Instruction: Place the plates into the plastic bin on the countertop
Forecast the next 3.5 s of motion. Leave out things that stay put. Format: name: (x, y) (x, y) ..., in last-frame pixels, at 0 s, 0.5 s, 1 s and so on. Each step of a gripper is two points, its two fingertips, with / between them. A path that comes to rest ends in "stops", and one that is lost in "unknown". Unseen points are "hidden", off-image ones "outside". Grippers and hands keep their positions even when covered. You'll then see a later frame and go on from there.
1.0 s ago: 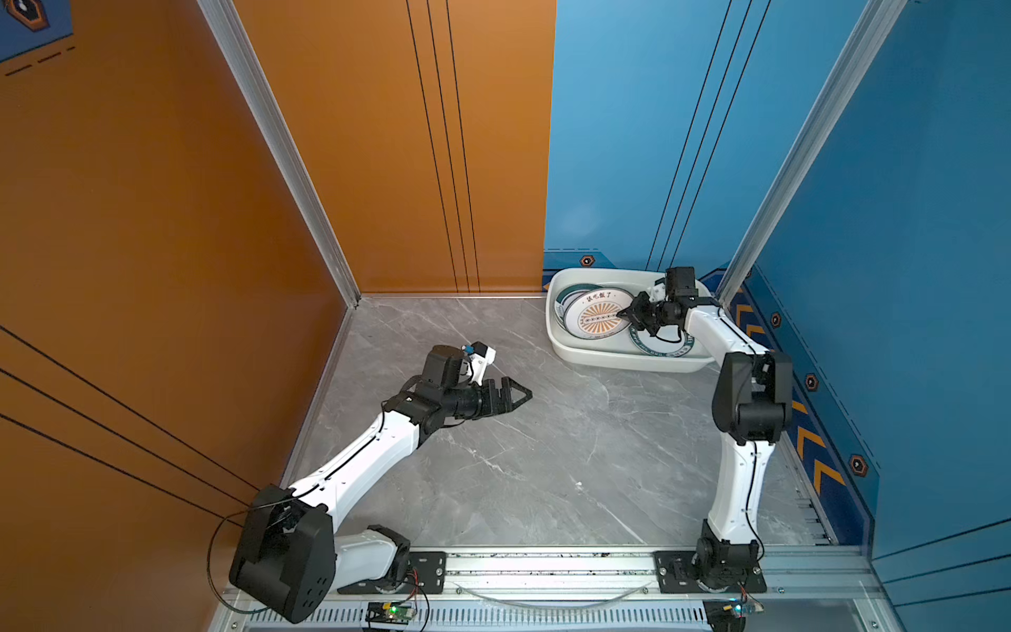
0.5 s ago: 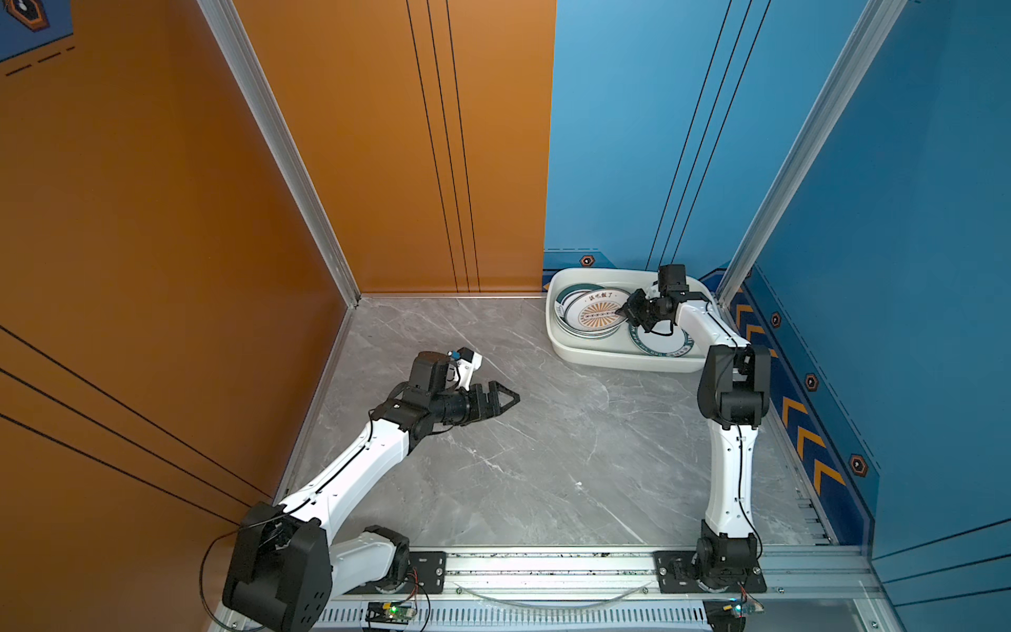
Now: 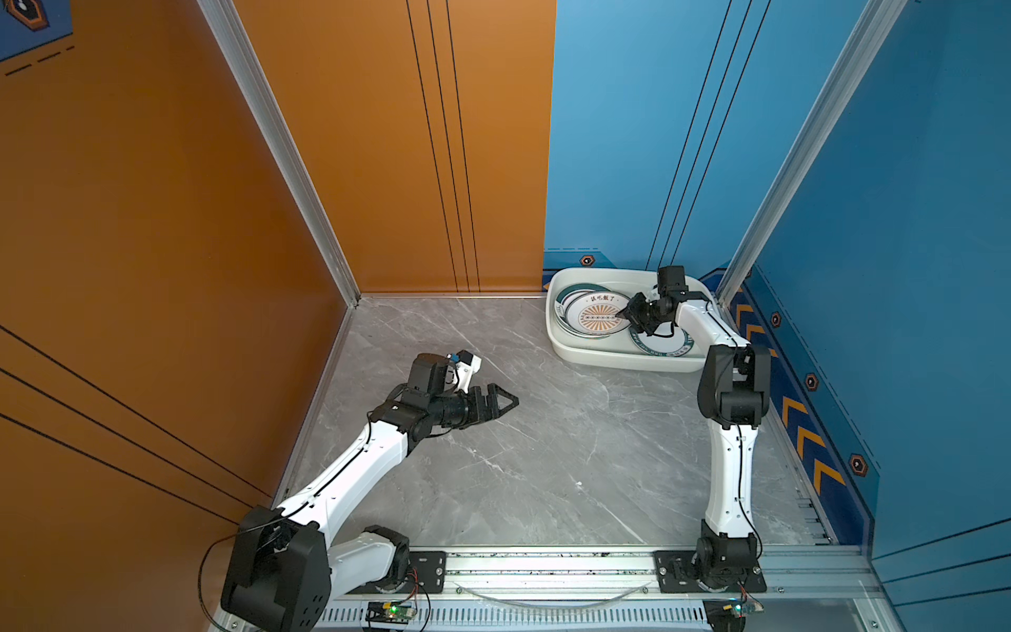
robot's left gripper: (491, 410)/(517, 401) (491, 412)/(516, 403) (484, 414)/(510, 405) (449, 388)/(481, 382) (401, 402)/(441, 398) (389, 391)/(428, 387) (388, 383)/(426, 379) (394, 381)/(432, 379)
robot's right gripper: (617, 314)/(623, 322) (616, 316)/(627, 326) (607, 316)/(619, 325) (644, 264)/(678, 277) (683, 379)/(724, 391) (683, 396)/(718, 409) (660, 378)/(699, 385) (662, 377)/(701, 384)

